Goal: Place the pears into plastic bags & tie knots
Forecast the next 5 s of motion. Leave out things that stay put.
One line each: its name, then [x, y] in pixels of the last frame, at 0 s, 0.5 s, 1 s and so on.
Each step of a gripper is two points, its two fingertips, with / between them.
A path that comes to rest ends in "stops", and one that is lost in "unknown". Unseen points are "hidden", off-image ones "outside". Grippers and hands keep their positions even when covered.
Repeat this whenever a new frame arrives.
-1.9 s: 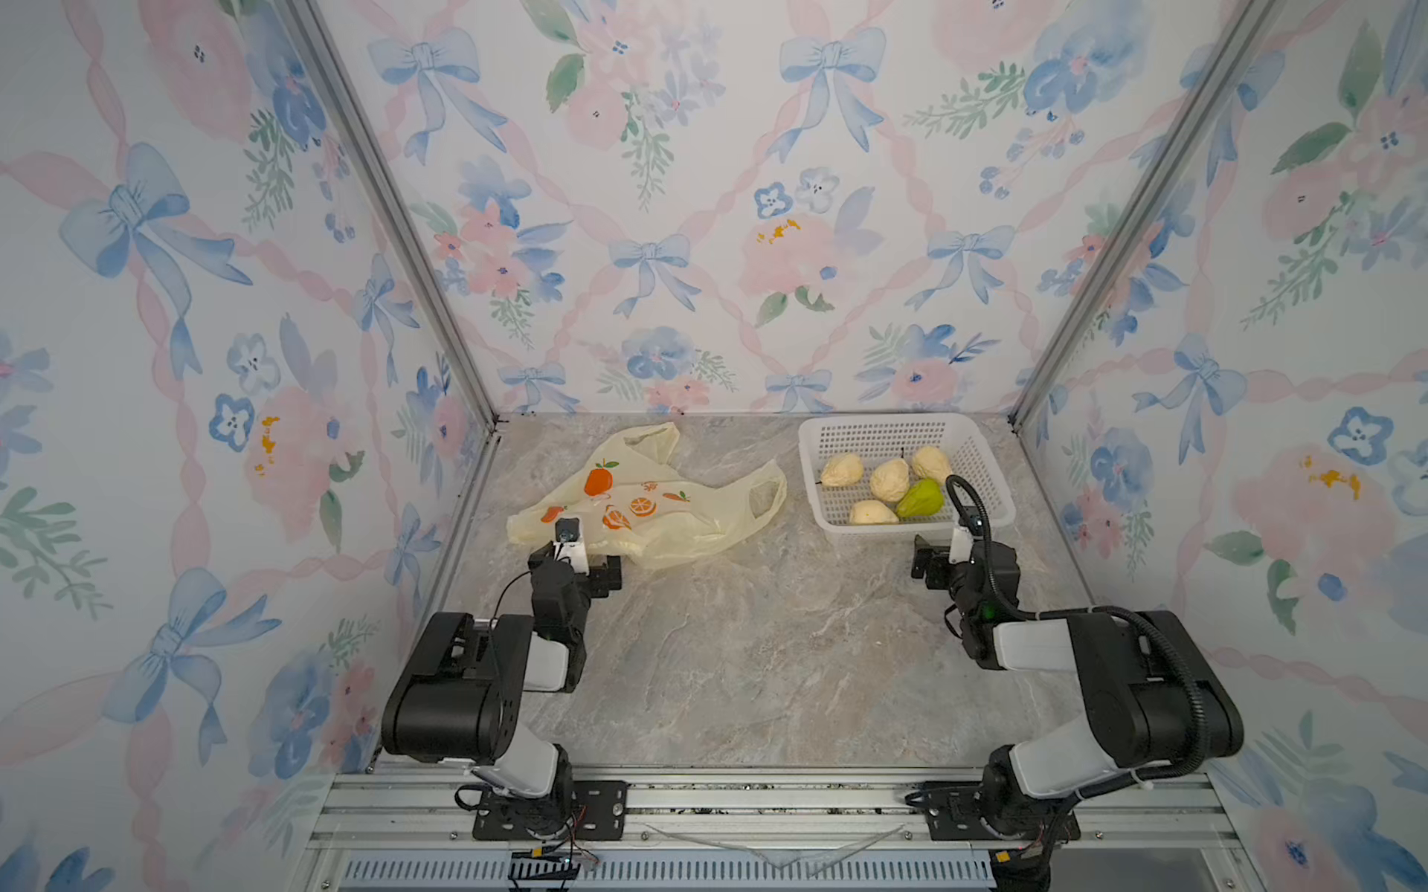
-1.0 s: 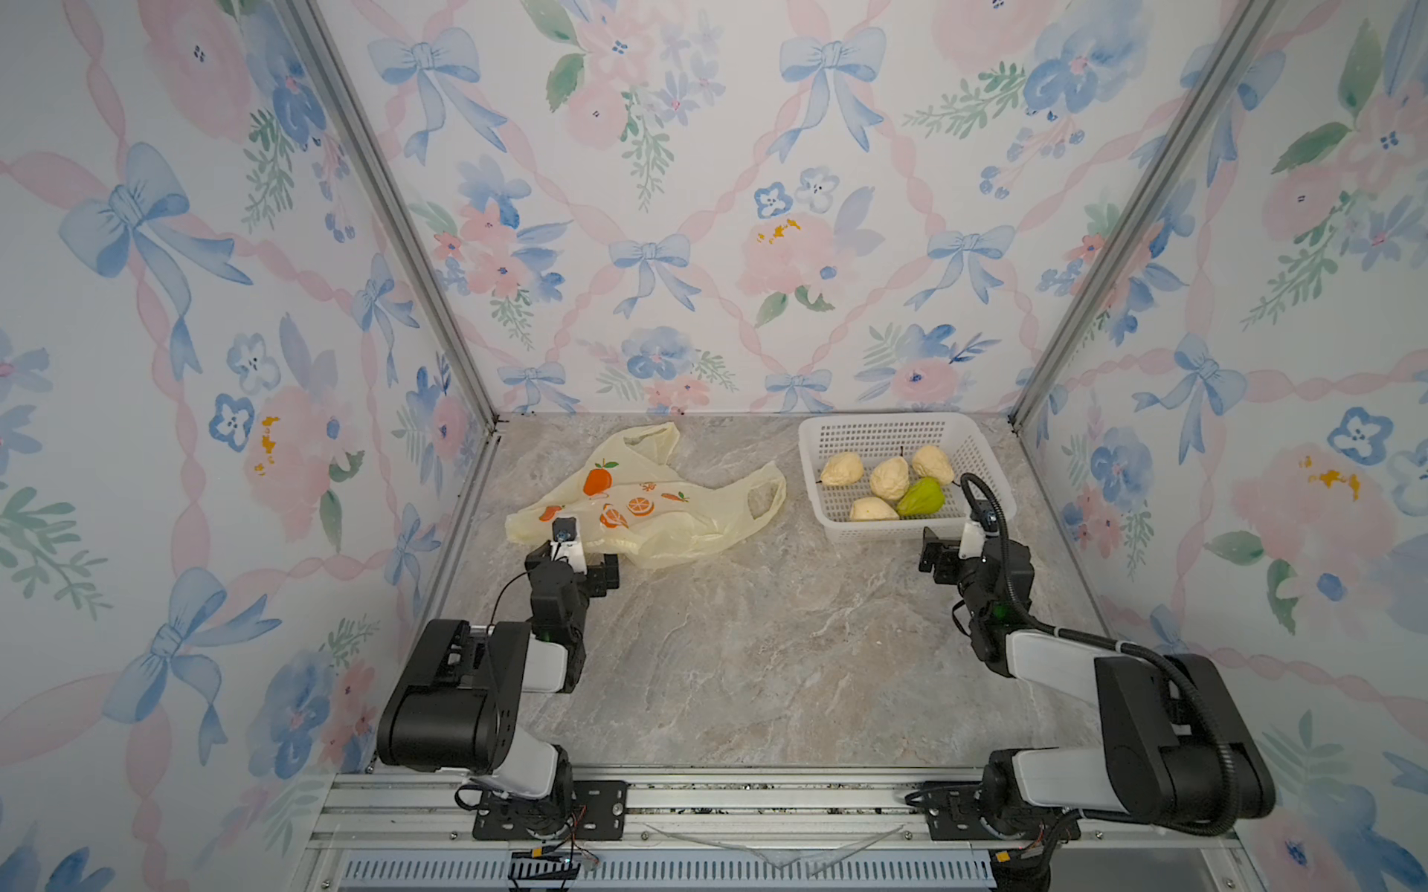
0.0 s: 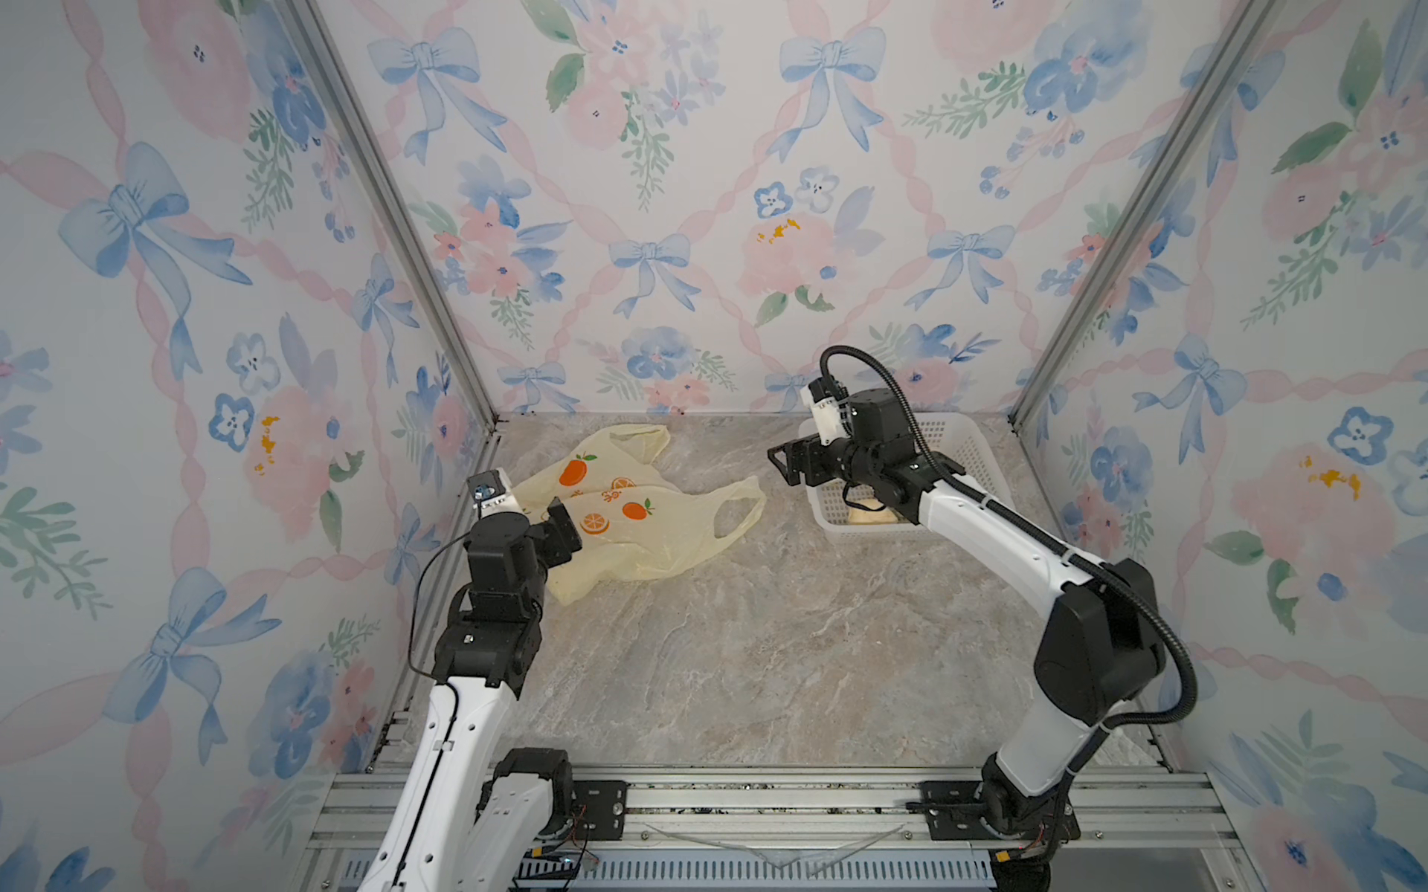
yellow plastic bag with orange print: [618, 513] [615, 513] [622, 528] [608, 560] [603, 564] [611, 570] [652, 552] [679, 540] [687, 535] stops
robot's left gripper: [500, 523]/[557, 504] [546, 512]/[597, 500] [559, 487]/[609, 476] [623, 474]/[671, 470] [612, 526]/[668, 533] [609, 531]/[625, 537] [647, 486]/[649, 486] [694, 467]/[696, 467] stops
robot's right gripper: [772, 454]/[811, 441] [727, 489]/[749, 482] [744, 518]/[744, 518] [698, 577]/[698, 577] [688, 573]/[689, 572] [697, 567]/[699, 566] [697, 567]/[722, 540] [782, 504]/[815, 493] [860, 463]/[901, 465] [852, 444]/[883, 464] [825, 447]/[851, 473]

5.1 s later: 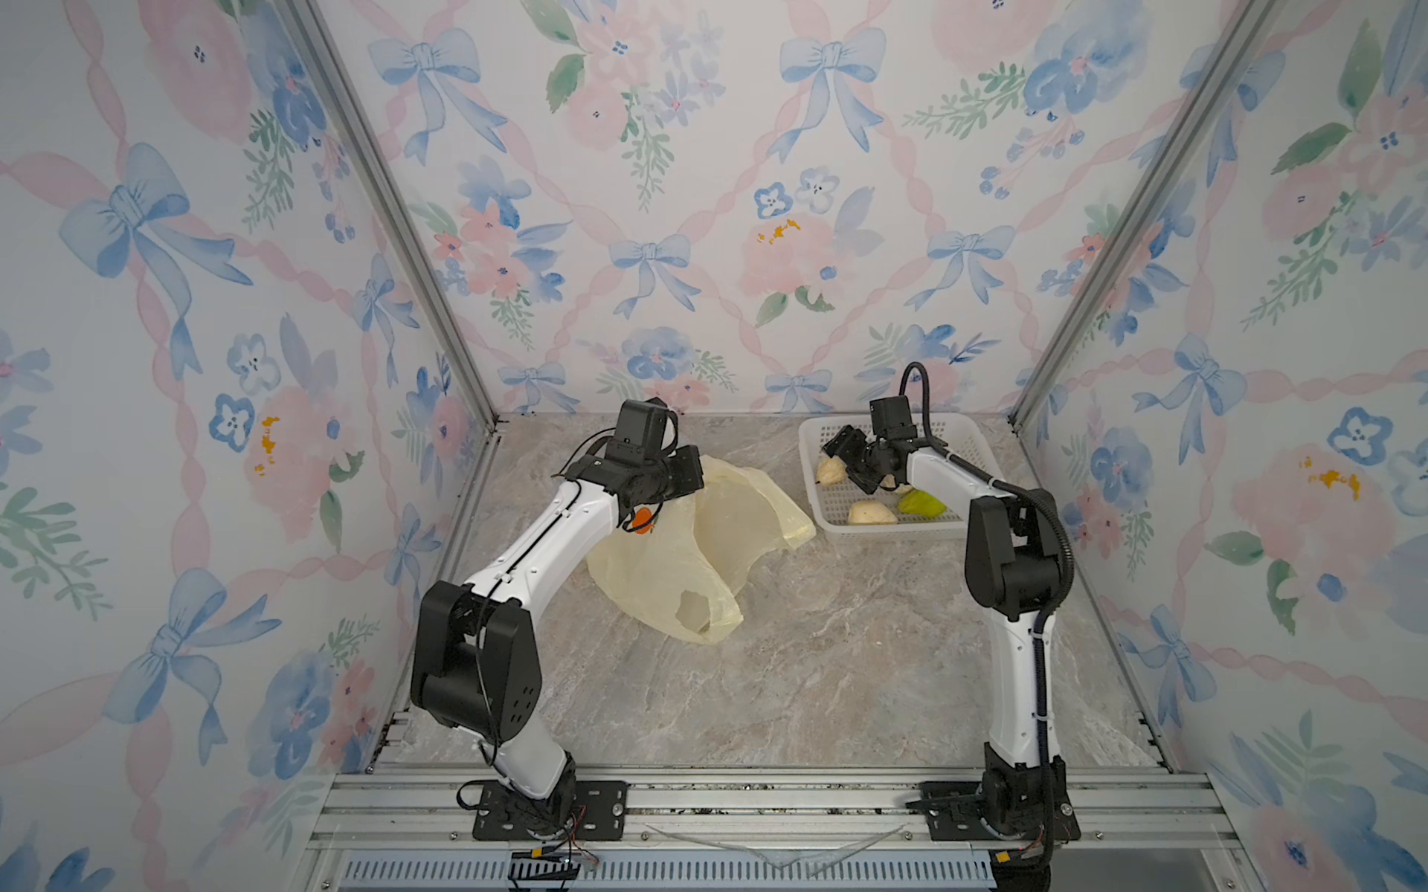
yellow plastic bag with orange print: [692, 544] [692, 544] [685, 548] [677, 552] [665, 549] stops
white plastic basket: [901, 473] [904, 475] [887, 499] [871, 524] stops
beige pear: [832, 468] [832, 471] [828, 496] [824, 521] [806, 533] hidden [806, 533] stops
beige pear: [886, 477] [888, 479] [873, 492] [858, 504] [801, 486] [703, 542] [687, 529] hidden hidden hidden hidden
beige pear: [870, 515] [872, 517] [866, 532] [860, 546] [870, 560] [861, 580] [861, 580] hidden hidden [861, 580] [861, 580]
green pear: [921, 504] [924, 506] [918, 520] [912, 535] stops
robot's right gripper: [824, 448]/[849, 473] [832, 455]/[849, 472] [851, 437]/[873, 450] [847, 478]/[870, 488] [798, 481]/[820, 482] [692, 548]/[713, 538] [654, 529]/[677, 521] [641, 523]/[672, 515] [658, 528]/[693, 515] [728, 535]/[762, 524] [805, 499]/[845, 505]

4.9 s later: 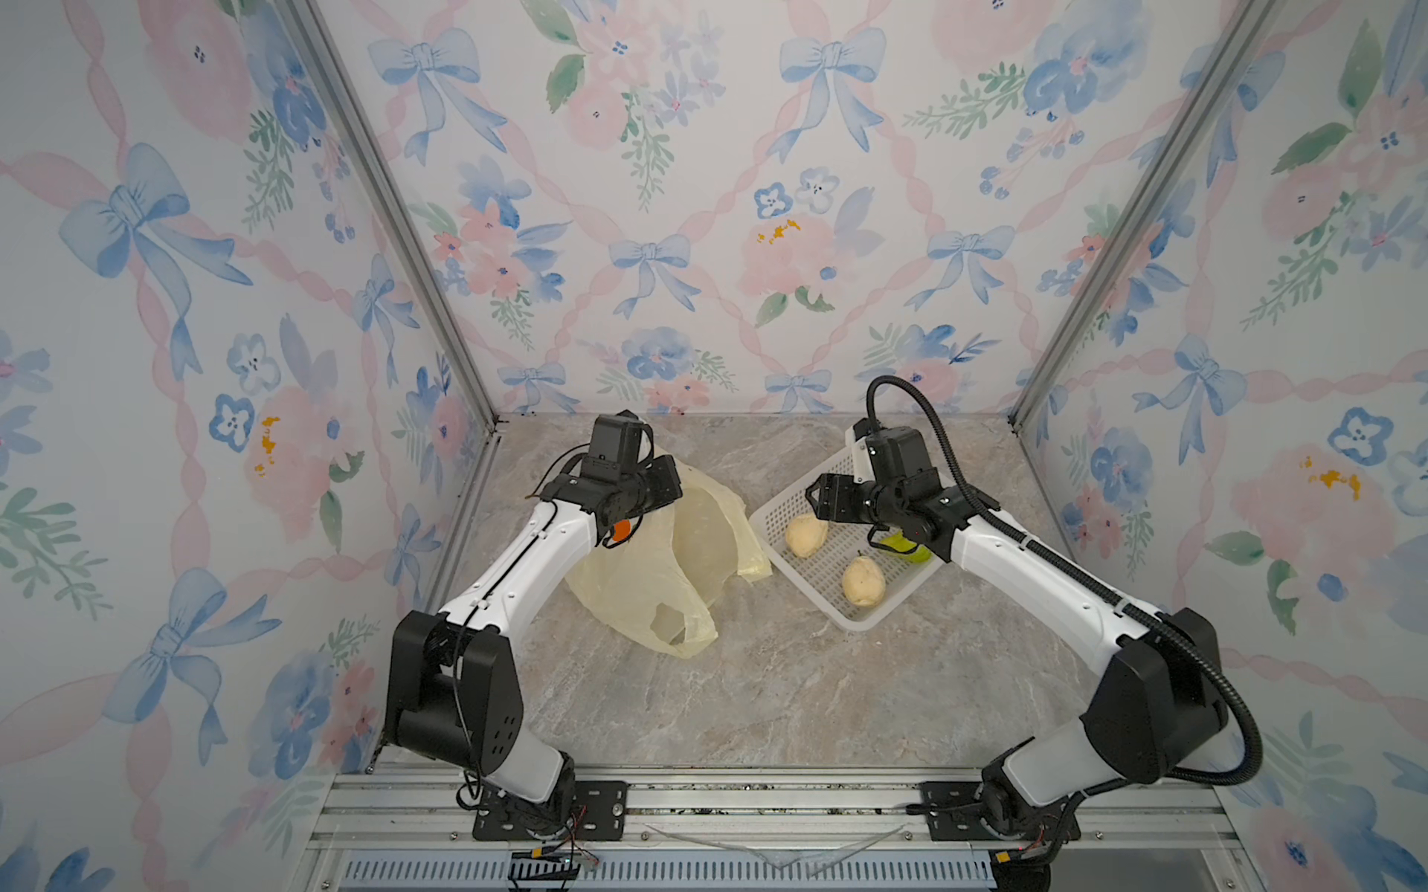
beige pear: [806, 533] [803, 537] [801, 537] [801, 515] [733, 534] [689, 533] hidden hidden hidden hidden hidden
robot's right gripper: [806, 494]/[843, 497] [791, 529]/[830, 541] [790, 523]/[818, 536] [793, 490]/[821, 500] [689, 538]/[718, 535] [654, 523]/[681, 523] [609, 508]/[646, 508] [627, 528]/[663, 524] [662, 543]/[695, 535] [742, 528]/[771, 529] [833, 478]/[869, 495]

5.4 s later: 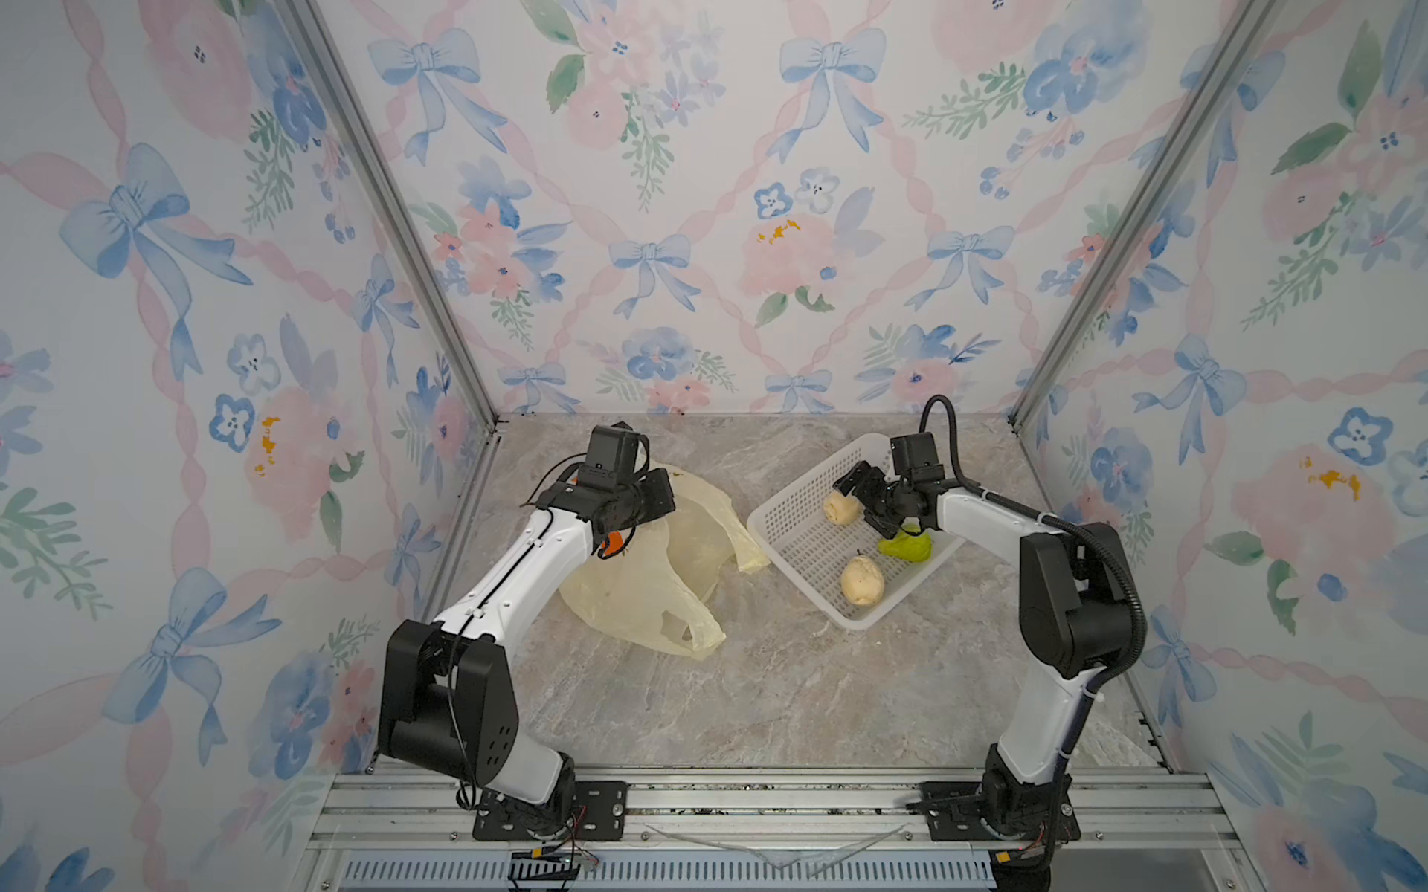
beige pear: [841, 506] [832, 510] [826, 514] [822, 520] [826, 513] [746, 545] [678, 551] hidden hidden hidden hidden
robot's right gripper: [835, 485]/[864, 515] [828, 484]/[846, 512] [833, 481]/[850, 507] [811, 502]/[834, 525] [818, 500]/[836, 519] [738, 529]/[759, 533] [656, 561]/[678, 553] [633, 505]/[658, 502] [645, 527]/[682, 520] [674, 552]/[708, 543] [777, 551]/[811, 548]

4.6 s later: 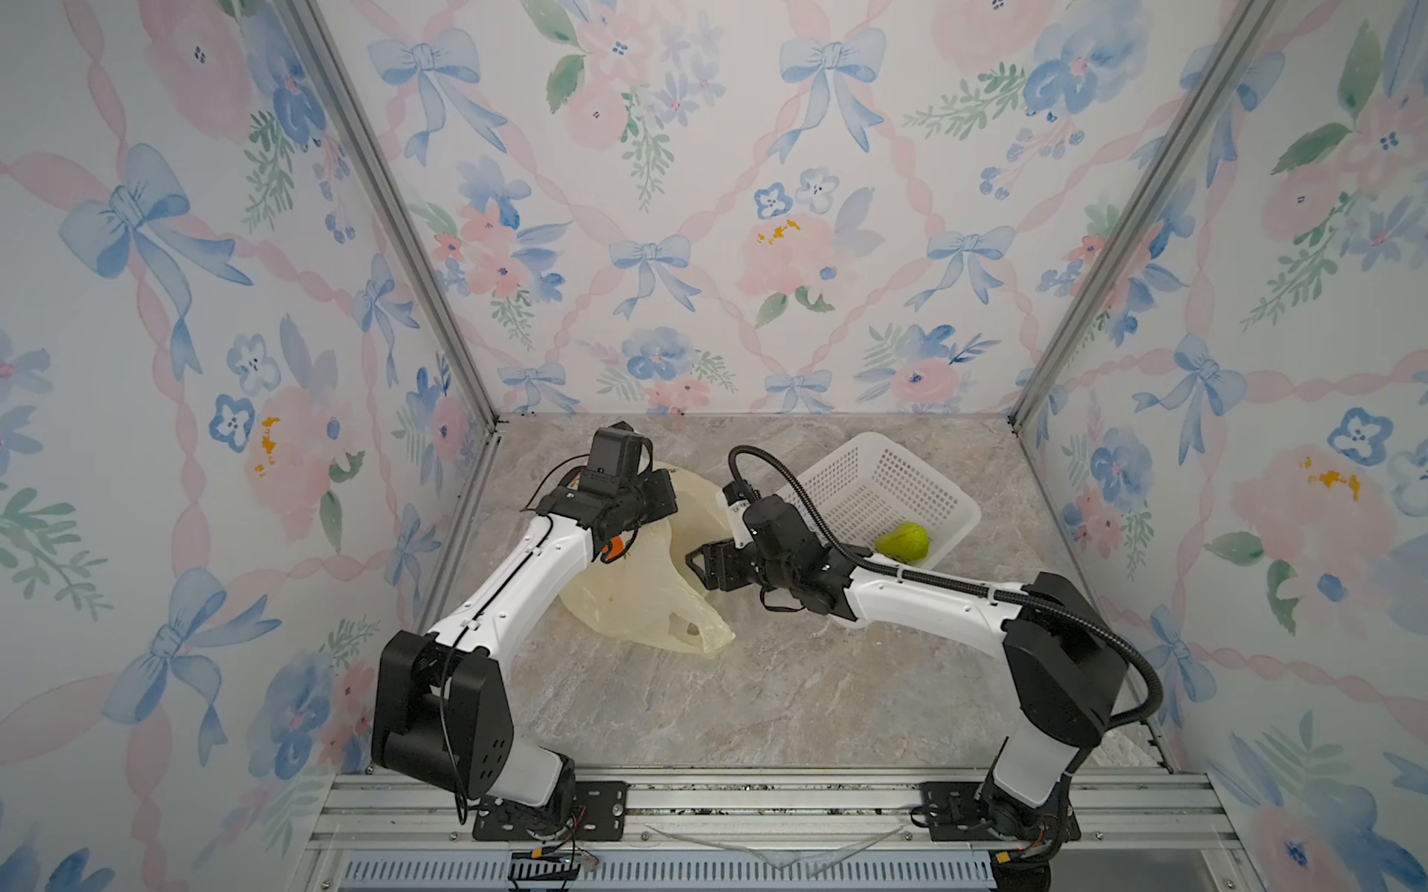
beige pear: hidden [859, 580] [859, 581] [855, 579] [814, 570] [750, 558] [698, 549] hidden hidden hidden hidden
robot's right gripper: [688, 557]/[721, 549] [801, 553]/[837, 550] [843, 577]/[886, 573] [836, 587]/[875, 581] [837, 571]/[871, 567] [775, 544]/[806, 533] [674, 563]/[703, 548] [622, 494]/[652, 486] [616, 501]/[653, 488] [634, 525]/[667, 509] [678, 562]/[710, 546]

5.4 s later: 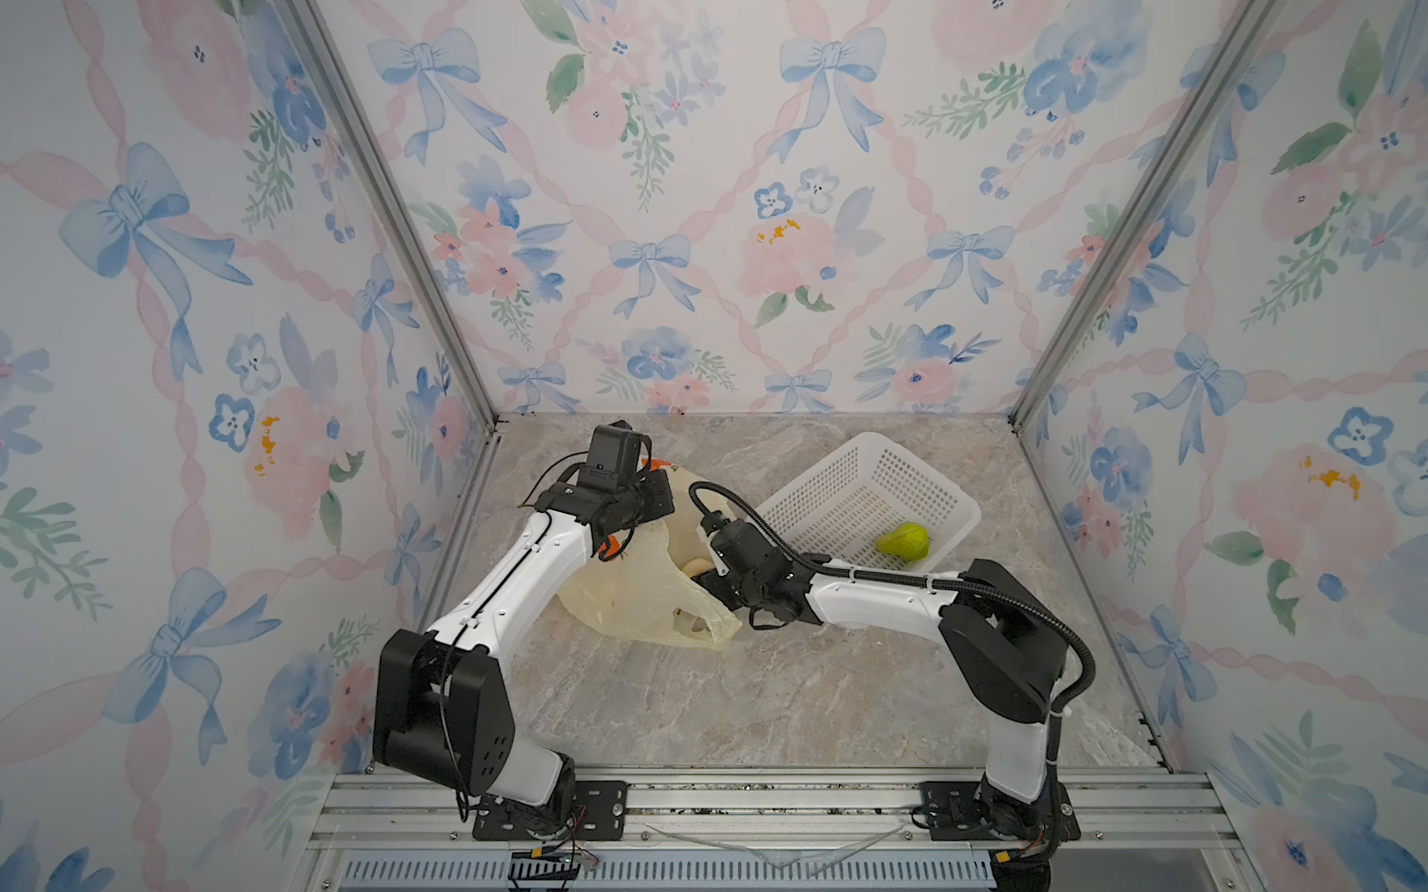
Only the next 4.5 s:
green pear: [904, 540] [904, 540] [904, 540] [904, 540] [902, 542] [894, 551] [886, 561] [874, 565] [857, 563] [810, 538]
robot's right gripper: [690, 591]/[721, 577] [650, 560]/[672, 556] [680, 570]/[702, 563] [768, 498]/[794, 497] [887, 510]/[930, 517] [873, 543]/[912, 553] [865, 535]/[909, 548] [851, 556]/[892, 566] [837, 561]/[868, 571] [813, 512]/[842, 523]

